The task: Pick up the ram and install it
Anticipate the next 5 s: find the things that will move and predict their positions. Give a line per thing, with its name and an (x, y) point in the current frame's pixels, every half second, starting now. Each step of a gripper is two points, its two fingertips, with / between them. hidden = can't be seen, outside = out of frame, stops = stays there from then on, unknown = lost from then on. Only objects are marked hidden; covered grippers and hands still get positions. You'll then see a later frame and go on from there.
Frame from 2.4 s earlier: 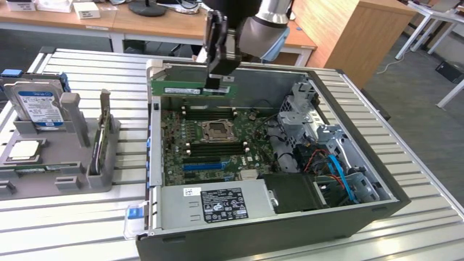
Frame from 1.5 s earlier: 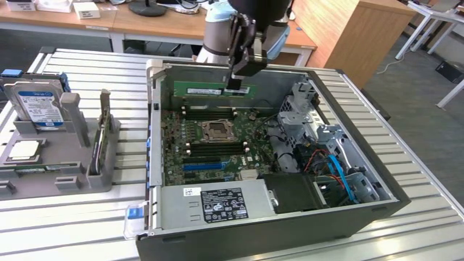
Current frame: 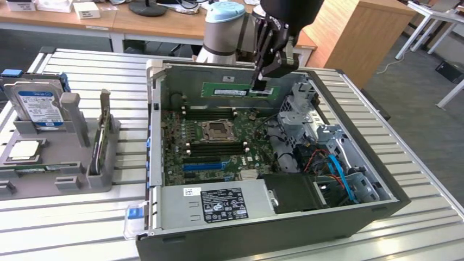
green RAM stick: (240, 91) (240, 90) (240, 89) (240, 87) (239, 85) (239, 83) (238, 81) (237, 83) (236, 85) (236, 86) (235, 89)
black robot gripper: (259, 91)/(258, 87) (259, 89)/(258, 86) (258, 88)/(258, 84) (258, 86)/(257, 83) (256, 84)/(256, 81) (255, 82)/(254, 79) (254, 80)/(253, 77) (253, 82)/(252, 79) (252, 84)/(251, 82) (252, 85)/(251, 82) (251, 88)/(250, 85)

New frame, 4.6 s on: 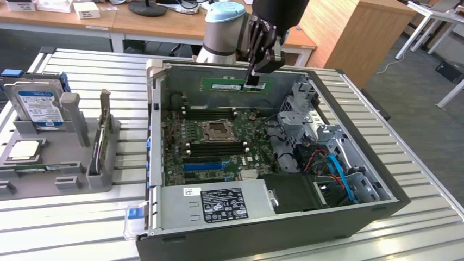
green RAM stick: (236, 86) (235, 90) (234, 93) (234, 95) stops
black robot gripper: (252, 86)/(251, 83) (251, 89)/(250, 86) (250, 92)/(249, 89) (249, 94)/(248, 91) (249, 95)/(248, 92) (248, 93)/(247, 91) stops

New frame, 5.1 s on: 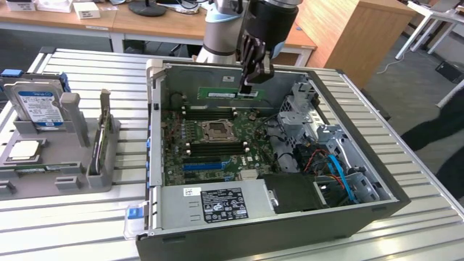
green RAM stick: (231, 94) (230, 95) (230, 96) (230, 96) (230, 96) (229, 99) (228, 102) (228, 105) (228, 108) (228, 110) (227, 112)
black robot gripper: (245, 94)/(244, 91) (245, 94)/(244, 92) (245, 95)/(244, 92) (245, 95)/(244, 92) (245, 96)/(244, 93) (244, 98)/(243, 95) (243, 101)/(242, 98) (242, 104)/(242, 101) (242, 107)/(241, 104) (241, 109)/(241, 107) (241, 111)/(240, 108)

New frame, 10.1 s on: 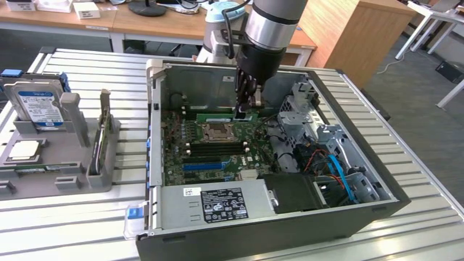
green RAM stick: (227, 120) (226, 122) (226, 124) (226, 126) (225, 127) (225, 129) (225, 130) stops
black robot gripper: (240, 119)/(239, 116) (239, 121)/(238, 118) (238, 123)/(238, 120) (238, 125)/(237, 122) (238, 126)/(237, 124) (237, 128)/(237, 125) (237, 130)/(236, 127) stops

